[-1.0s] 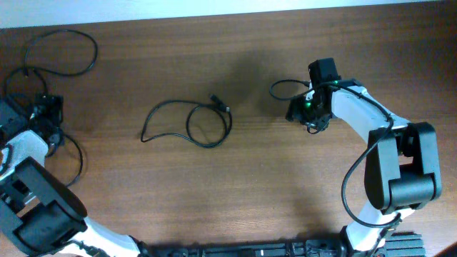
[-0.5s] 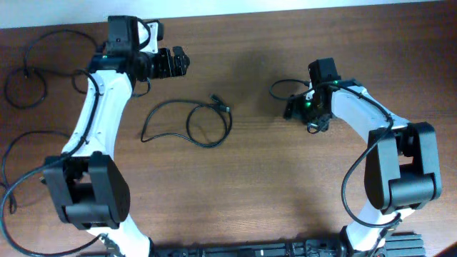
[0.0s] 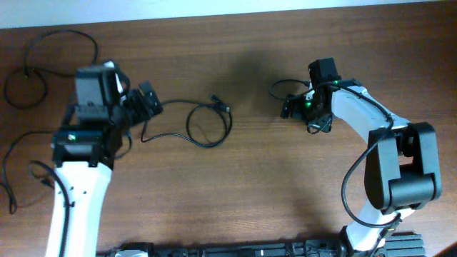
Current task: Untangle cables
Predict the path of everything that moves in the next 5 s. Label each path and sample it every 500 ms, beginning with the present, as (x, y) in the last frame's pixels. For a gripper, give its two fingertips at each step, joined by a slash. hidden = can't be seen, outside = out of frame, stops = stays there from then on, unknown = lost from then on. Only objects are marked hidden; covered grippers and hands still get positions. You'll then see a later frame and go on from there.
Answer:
black coiled cable: (189, 123) (186, 123) (117, 101) (98, 102) (101, 103) (113, 104) stops
robot's left gripper: (116, 103)/(153, 89) (167, 136)/(167, 136) (104, 80)/(104, 80) (89, 106)/(114, 83) (90, 120)/(90, 120) (102, 137)/(121, 110) (93, 205)/(131, 181) (84, 237)/(125, 215) (85, 246)/(127, 230) (76, 230)/(118, 214) (105, 153)/(142, 145)

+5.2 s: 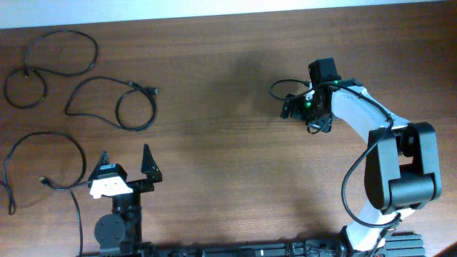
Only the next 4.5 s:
robot's left gripper: (107, 152)/(146, 146) (120, 152)/(158, 150) stops
robot's right gripper: (282, 114)/(310, 124) (281, 114)/(310, 124) (282, 114)/(310, 124) (311, 78)/(345, 84) (334, 138)/(379, 126) (322, 140)/(360, 136) stops

